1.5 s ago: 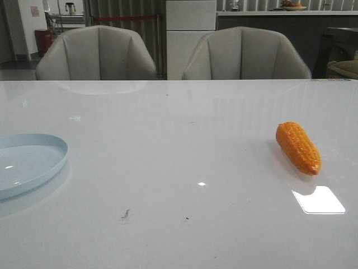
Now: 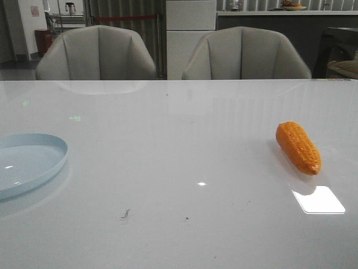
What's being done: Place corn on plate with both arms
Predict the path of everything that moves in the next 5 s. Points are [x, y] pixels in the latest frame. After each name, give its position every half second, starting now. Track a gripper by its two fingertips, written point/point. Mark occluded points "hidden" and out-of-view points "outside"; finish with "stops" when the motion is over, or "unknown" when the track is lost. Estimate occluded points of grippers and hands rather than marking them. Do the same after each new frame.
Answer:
light blue plate: [4, 167] [4, 167] [4, 167] [4, 167] [4, 167] [4, 167] [4, 167] [3, 166] [30, 162] [106, 170] [180, 177]
robot's left gripper: outside outside outside outside outside outside outside outside outside [74, 164]/[80, 163] [134, 149]/[140, 148]

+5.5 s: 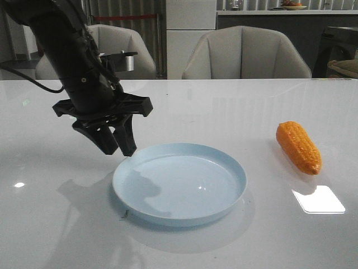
robot's left gripper: [118, 156]/[134, 158] [121, 105]/[146, 106] outside outside outside outside stops
robot's right gripper: outside outside outside outside outside [330, 64]/outside [290, 114]/[314, 115] [278, 119]/[303, 121] [278, 136]/[304, 137] [276, 141]/[302, 142] [275, 143]/[301, 144]

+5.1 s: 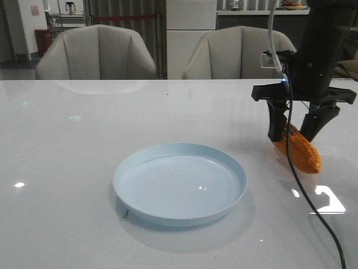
orange corn cob: [296, 147] [262, 128] [204, 114] [188, 139] [187, 152] [185, 164] stops
robot's right gripper: [276, 143]/[302, 145] [246, 122]/[270, 120] [170, 100]/[195, 98] [167, 144]/[190, 141] [160, 147]/[185, 145] [157, 147]/[187, 144] [147, 81]/[177, 81] outside outside outside outside

